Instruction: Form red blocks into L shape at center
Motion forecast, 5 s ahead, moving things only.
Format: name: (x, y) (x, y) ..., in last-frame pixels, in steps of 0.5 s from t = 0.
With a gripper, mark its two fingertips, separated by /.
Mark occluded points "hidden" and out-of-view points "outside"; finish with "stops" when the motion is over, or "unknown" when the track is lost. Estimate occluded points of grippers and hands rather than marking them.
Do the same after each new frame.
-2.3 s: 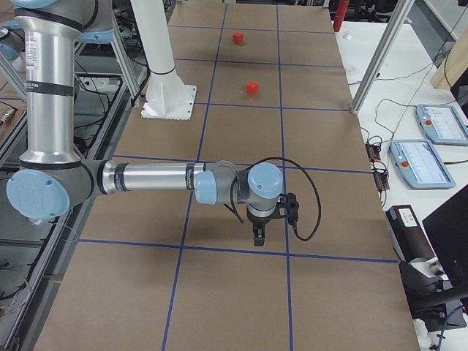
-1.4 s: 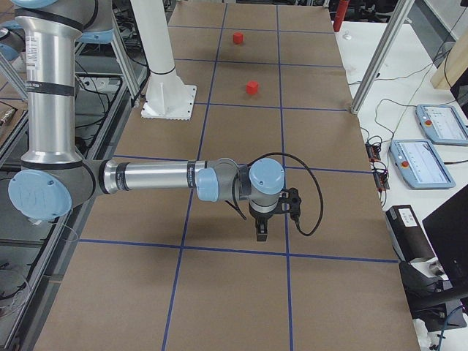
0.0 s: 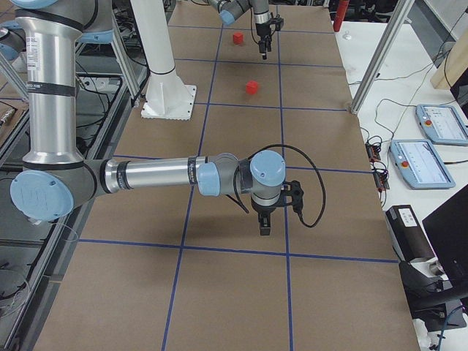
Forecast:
red block: (252, 88) (252, 88) (252, 88) (252, 88) (252, 88) (253, 90) (255, 91) (257, 94) (260, 98) (264, 102) (265, 103)
robot's left gripper: (270, 50)/(265, 57) (263, 72)/(258, 79) (260, 80)/(254, 87) (256, 83)/(250, 90) (255, 83)/(249, 90) (252, 85)/(248, 91) (252, 88)/(250, 92) (259, 96)/(257, 101) (263, 100)/(262, 106) stops

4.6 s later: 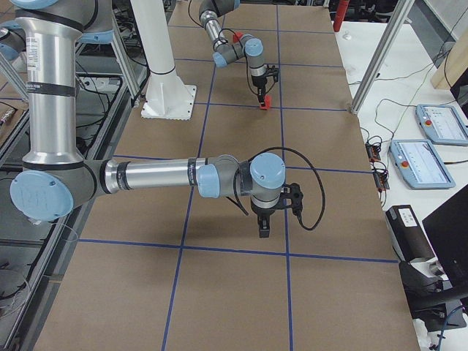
red block: hidden hidden hidden hidden (260, 184) (260, 184) (260, 185) (260, 182) (260, 174) (258, 147) (256, 116)
robot's left gripper: (264, 101)/(263, 106) (264, 101)/(263, 107) (266, 96)/(265, 105) (282, 77)/(283, 85) (293, 51)/(294, 58) (294, 44)/(295, 51) (294, 44)/(294, 51) (294, 44)/(294, 52) (293, 44)/(294, 52) (290, 36)/(290, 43) (281, 21)/(281, 28)
robot's right gripper: (261, 206)/(263, 231) (261, 206)/(263, 231) (262, 203)/(264, 228) (265, 194)/(271, 218) (263, 170)/(271, 188) (262, 164)/(270, 181) (259, 172)/(266, 189) (256, 179)/(262, 195) (257, 173)/(260, 183) (262, 124)/(265, 132) (253, 90)/(254, 98)

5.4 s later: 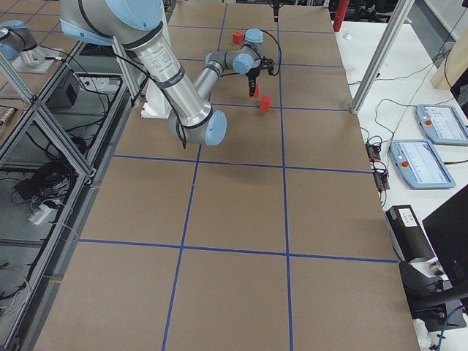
red block: (254, 91) (253, 95) (254, 99) (255, 101) stops
robot's left gripper: (275, 16)/(275, 21) (275, 15)/(274, 21) (275, 15)/(274, 21) (275, 15)/(274, 21) (275, 16)/(274, 21) (276, 16)/(275, 21) (275, 15)/(274, 20) (262, 8)/(261, 14) (246, 5)/(247, 11) (241, 13)/(245, 18) (240, 21)/(247, 25)
robot's right gripper: (250, 89)/(251, 96) (251, 92)/(251, 99) (252, 96)/(252, 103) (254, 97)/(254, 104) (254, 98)/(254, 104) (255, 98)/(255, 105) (256, 93)/(257, 104) (266, 89)/(266, 101) (279, 93)/(278, 106) (282, 98)/(282, 111) (283, 98)/(284, 111)

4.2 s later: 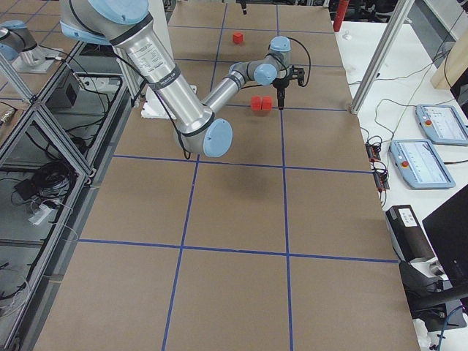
red block: (238, 38) (238, 38) (238, 38) (238, 38) (238, 38) (237, 38) (236, 37) (243, 41) (256, 49) (269, 57) (275, 65)
robot's left gripper: (243, 8)/(245, 13) (240, 15)/(246, 20) (239, 23)/(246, 28) (236, 28)/(244, 33) (235, 30)/(243, 35) (235, 33)/(243, 38) (236, 34)/(242, 39) (237, 34)/(241, 38) (252, 40)/(258, 43) (264, 49)/(271, 53) (273, 64)/(281, 67)
robot's right gripper: (281, 96)/(281, 109) (283, 99)/(283, 112) (284, 98)/(285, 111) (285, 97)/(285, 110) (286, 97)/(286, 110) (286, 96)/(286, 110) (285, 95)/(286, 108) (286, 96)/(286, 110) (286, 106)/(287, 120) (285, 123)/(289, 136) (283, 130)/(288, 144)

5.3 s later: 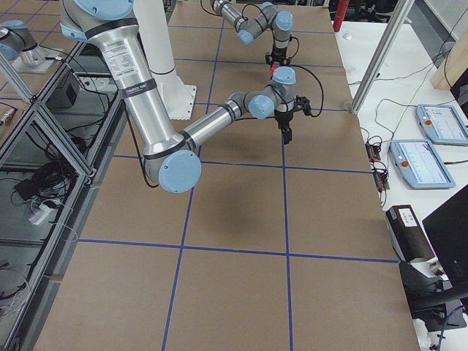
robot's left gripper: (270, 71)/(278, 73) (268, 85)/(277, 86) (269, 91)/(278, 93) (264, 93)/(272, 95) (262, 92)/(271, 94) (262, 93)/(270, 95) (262, 93)/(270, 95) (261, 94)/(270, 95) (258, 91)/(273, 95) (267, 79)/(282, 82) (275, 56)/(289, 61)

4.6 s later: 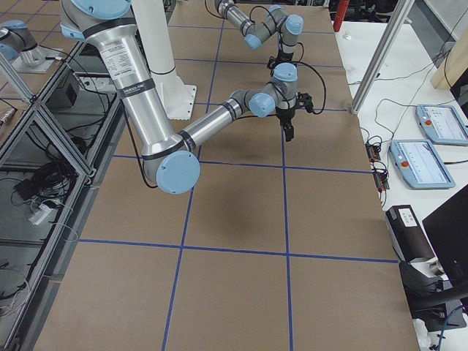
robot's left gripper: (270, 75)/(285, 79) (276, 50)/(289, 56) (281, 23)/(289, 30) (280, 4)/(283, 12) outside outside stops
robot's right gripper: (282, 126)/(288, 140) (288, 130)/(293, 146) (291, 147)/(295, 162) (299, 166)/(304, 183) (295, 178)/(301, 198) (290, 188)/(294, 210) (281, 201)/(282, 226) (274, 196)/(272, 220) (270, 197)/(269, 221) (265, 201)/(265, 226) (265, 201)/(265, 226)

